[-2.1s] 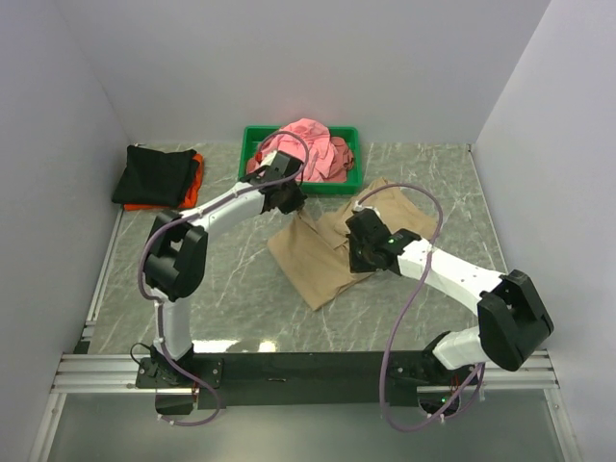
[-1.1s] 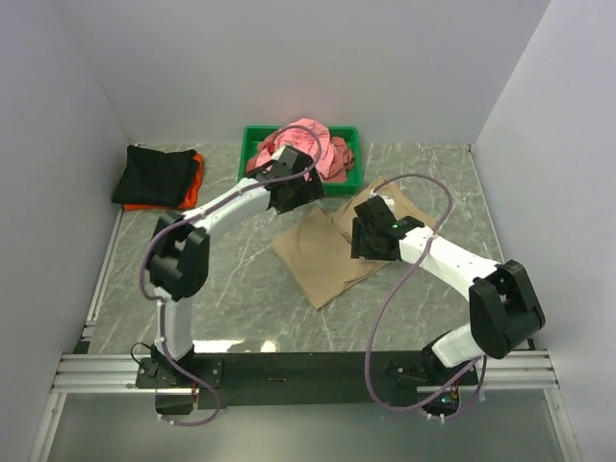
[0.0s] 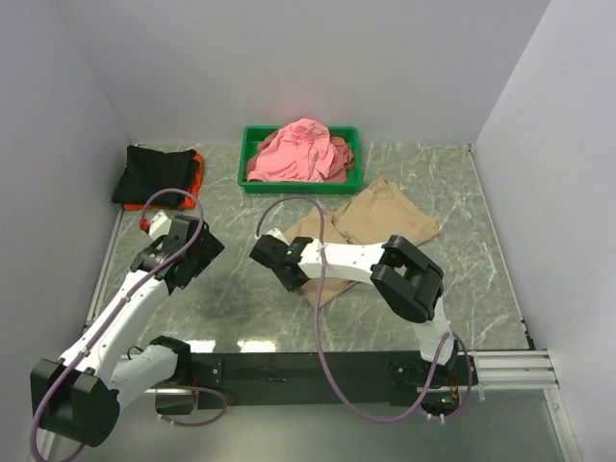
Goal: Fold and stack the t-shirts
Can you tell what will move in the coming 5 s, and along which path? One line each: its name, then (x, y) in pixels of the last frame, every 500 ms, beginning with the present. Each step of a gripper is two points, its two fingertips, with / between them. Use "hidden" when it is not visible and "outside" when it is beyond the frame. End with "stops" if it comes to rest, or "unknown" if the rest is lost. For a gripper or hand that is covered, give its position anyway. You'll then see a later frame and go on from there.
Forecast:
tan t-shirt: (350, 243) (333, 267) (312, 281) (327, 272) (335, 265) (340, 260) (340, 260) (339, 261) (336, 265) stops
robot's left gripper: (191, 273)/(216, 248) (186, 274)/(211, 249) (180, 270)/(205, 243) (184, 270)/(208, 245) (189, 267)/(214, 242) (199, 264)/(224, 241) (228, 248)/(254, 229) (297, 244)/(323, 234) (293, 288)/(320, 277) (270, 284)/(299, 272) (285, 274)/(305, 267)
robot's right gripper: (298, 283)/(300, 281) (276, 315)/(276, 315) (272, 285)/(272, 285) (321, 253)/(321, 253) (351, 237)/(351, 237) (365, 236)/(373, 236) (359, 235)/(377, 238) (356, 263)/(375, 269) (345, 253)/(364, 250) (343, 250)/(362, 244) (361, 228)/(384, 228)

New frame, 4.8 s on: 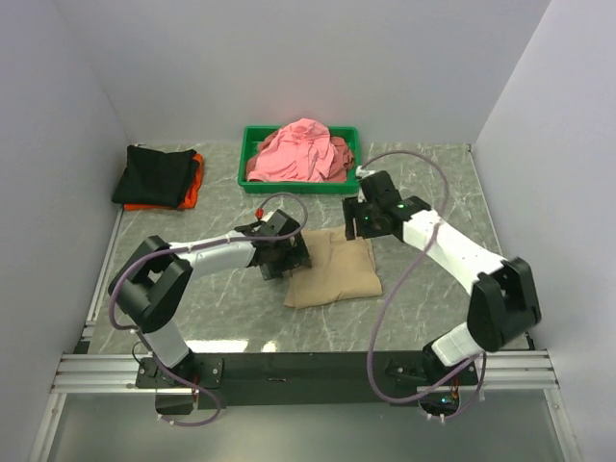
tan t-shirt: (333, 267) (334, 264) (297, 250) (239, 221) (201, 192) (185, 172) (177, 166) (163, 167) (153, 170) stops
robot's left gripper: (282, 276)/(309, 265) (296, 269)/(307, 266) (265, 245)/(266, 245) (209, 206)/(210, 206) (185, 162)/(185, 162) (170, 142)/(171, 142) (157, 139)/(158, 139) (133, 143)/(134, 143) (115, 151)/(144, 144) (117, 124)/(148, 106) (221, 217)/(254, 202)
robot's right gripper: (347, 235)/(368, 231) (371, 229)/(394, 230) (395, 230)/(422, 237) (404, 229)/(432, 239) (409, 227)/(437, 238) stops

